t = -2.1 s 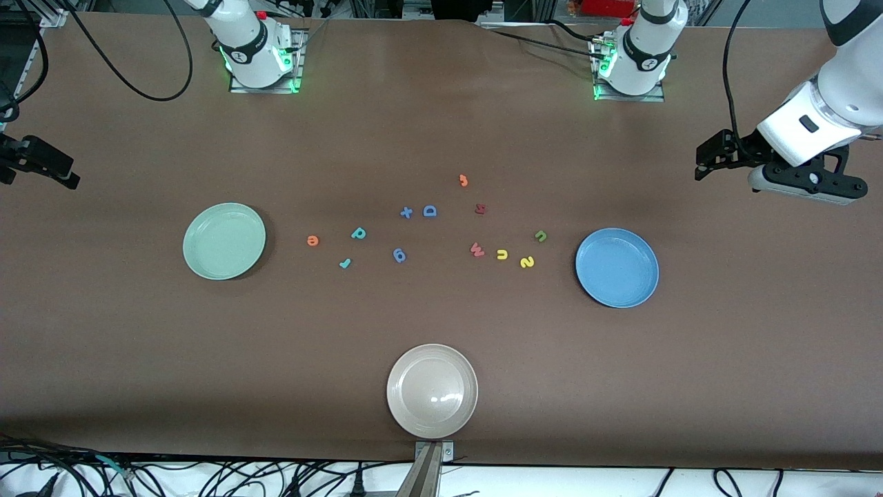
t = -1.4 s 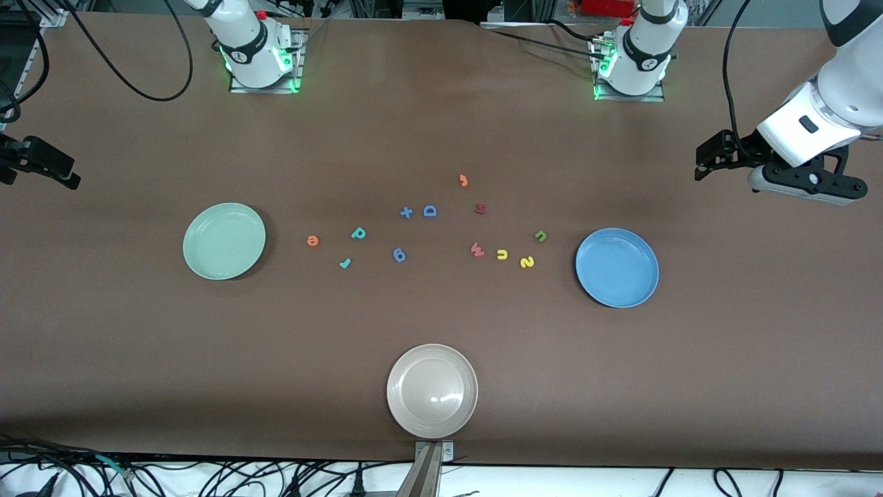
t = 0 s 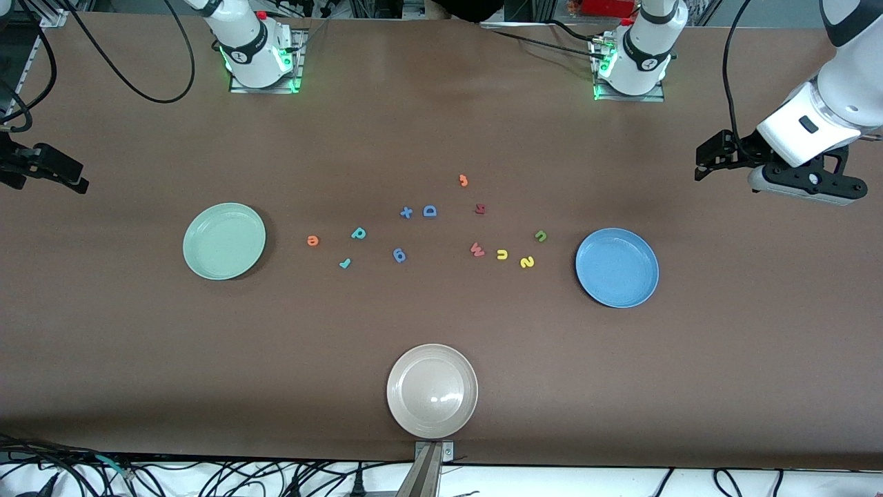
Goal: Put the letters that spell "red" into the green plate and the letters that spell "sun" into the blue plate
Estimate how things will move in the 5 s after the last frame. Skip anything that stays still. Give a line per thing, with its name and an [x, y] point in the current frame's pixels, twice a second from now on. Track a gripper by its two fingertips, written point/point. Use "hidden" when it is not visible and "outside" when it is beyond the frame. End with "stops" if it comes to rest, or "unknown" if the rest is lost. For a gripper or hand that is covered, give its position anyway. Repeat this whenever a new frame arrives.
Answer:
robot's left gripper: [698, 175]/[750, 186] [698, 175]/[750, 186] [698, 175]/[750, 186] [692, 176]/[744, 188] [692, 177]/[743, 188] [692, 177]/[743, 188] [692, 177]/[743, 188] [692, 177]/[743, 188] [648, 180]/[697, 196] [575, 239]/[616, 259] [547, 260]/[586, 280]
robot's right gripper: [26, 185]/[84, 189] [38, 190]/[94, 194] [39, 190]/[94, 194] [41, 190]/[96, 194] [41, 190]/[96, 193] [41, 190]/[96, 193] [40, 189]/[95, 193] [39, 189]/[94, 192] [44, 190]/[100, 193] [98, 203]/[151, 208] [206, 217]/[251, 226]

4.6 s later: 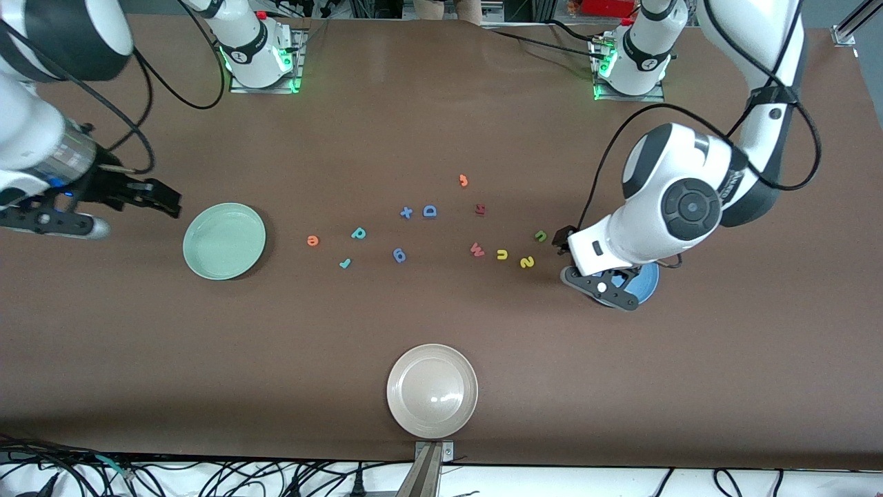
yellow letter s: [527, 262] [527, 262] [527, 262] hidden hidden hidden hidden hidden hidden [622, 272] hidden
robot's left gripper: [564, 248]/[604, 268] [543, 263]/[580, 282] [517, 253]/[550, 273] [517, 252]/[548, 271] [514, 251]/[543, 270] [517, 253]/[538, 267] [522, 258]/[533, 265] [549, 263]/[562, 270] [616, 268]/[628, 275] [619, 261]/[641, 273] [583, 249]/[616, 268]
robot's right gripper: [122, 206]/[173, 212] [224, 222]/[267, 231] [270, 232]/[307, 239] [287, 241]/[320, 247] [293, 243]/[324, 249] [302, 242]/[328, 246] [302, 243]/[323, 247] [303, 244]/[322, 247] [303, 244]/[322, 247] [307, 245]/[317, 247] [297, 240]/[307, 242]

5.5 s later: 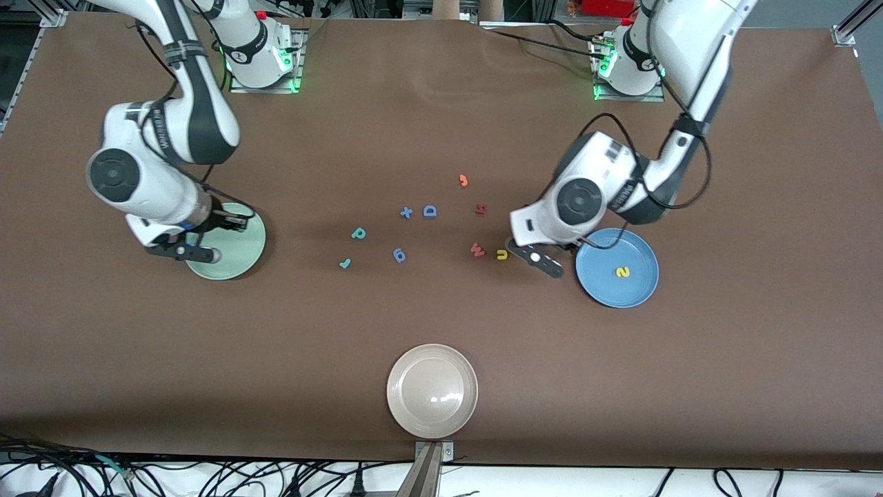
robot's left gripper: [530, 224]/[562, 245] [525, 215]/[555, 236] [522, 216]/[549, 237] [530, 225]/[556, 246] [536, 233]/[545, 240] [538, 237]/[546, 243] [567, 247]/[576, 253] [611, 260]/[620, 268] [615, 263]/[623, 270] [606, 263]/[619, 275] [591, 256]/[619, 281]
robot's right gripper: [229, 227]/[241, 228] [214, 233]/[225, 234] [217, 236]/[227, 236] [205, 235]/[234, 237] [227, 227]/[263, 233] [299, 226]/[333, 242] [336, 238]/[364, 256] [347, 229]/[373, 247] stops

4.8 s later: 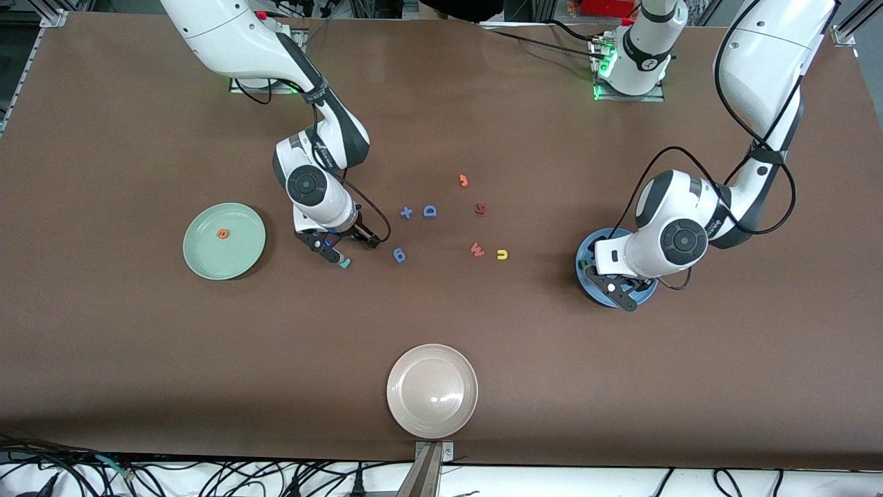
robot's left gripper: [595, 256]/[621, 279] [558, 251]/[587, 277] [510, 237]/[538, 262] [489, 230]/[514, 256] [489, 236]/[513, 260] [497, 248]/[507, 258] [518, 253]/[527, 261] [580, 260]/[591, 268] [604, 261]/[615, 269] [592, 252]/[620, 274] [583, 259]/[617, 284]
robot's right gripper: [348, 225]/[372, 242] [350, 227]/[371, 242] [353, 230]/[369, 241] [357, 233]/[365, 238] [327, 221]/[335, 226] [258, 218]/[268, 222] [236, 224]/[246, 227] [236, 230]/[246, 232] [224, 227]/[253, 234] [219, 227]/[252, 235] [278, 238]/[313, 253]

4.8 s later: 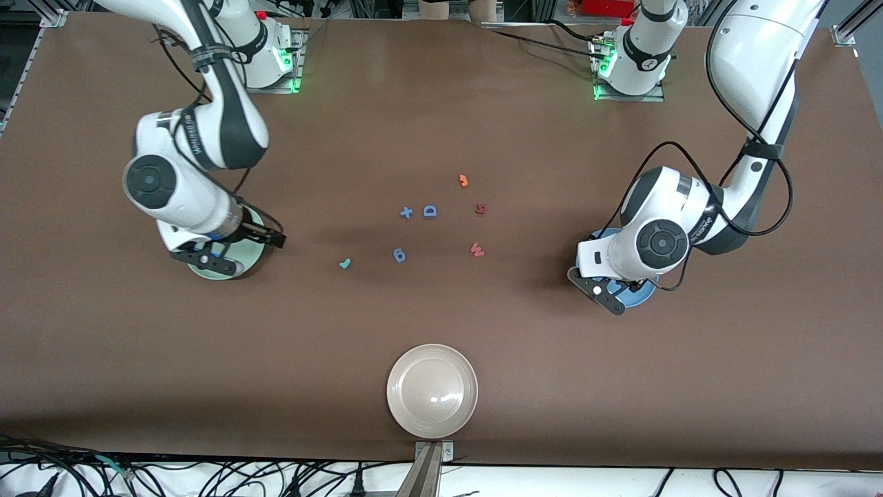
robot's left gripper: [587, 253]/[618, 278] [591, 252]/[632, 275] [631, 221]/[680, 241] [671, 167]/[725, 182] [668, 169]/[721, 181] [667, 170]/[720, 182] [666, 170]/[719, 182] [660, 166]/[714, 180] [656, 164]/[711, 178] [657, 164]/[713, 179] [655, 173]/[710, 187]
robot's right gripper: [241, 232]/[278, 243] [301, 250]/[332, 266] [330, 257]/[357, 273] [330, 259]/[357, 274] [339, 265]/[353, 273] [344, 268]/[350, 271] [328, 258]/[333, 261] [262, 243]/[268, 246] [217, 243]/[223, 245] [221, 247]/[227, 249] [228, 251]/[236, 253]

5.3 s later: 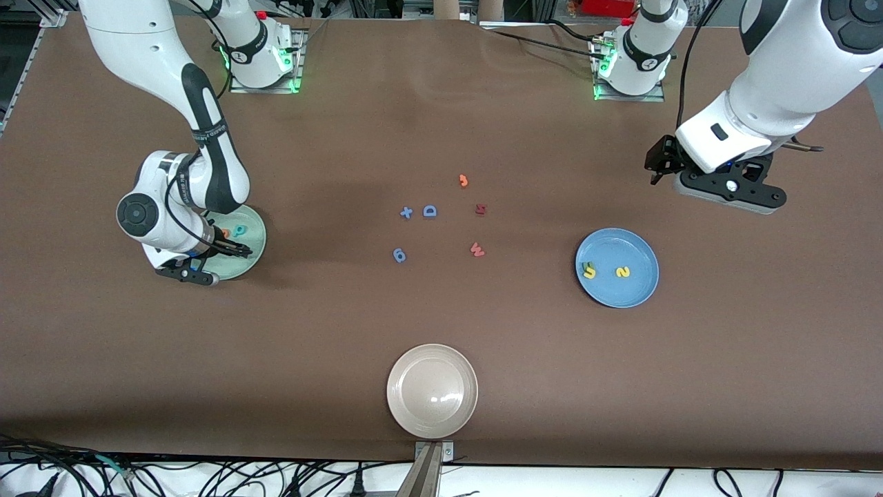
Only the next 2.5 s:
robot's left gripper: [656, 180]/[710, 193] [676, 198]/[731, 209] stops
robot's right gripper: [222, 249]/[243, 254] [196, 229]/[231, 237] [131, 195]/[174, 201] [69, 177]/[122, 183] [65, 185]/[119, 191] [55, 189]/[111, 194]

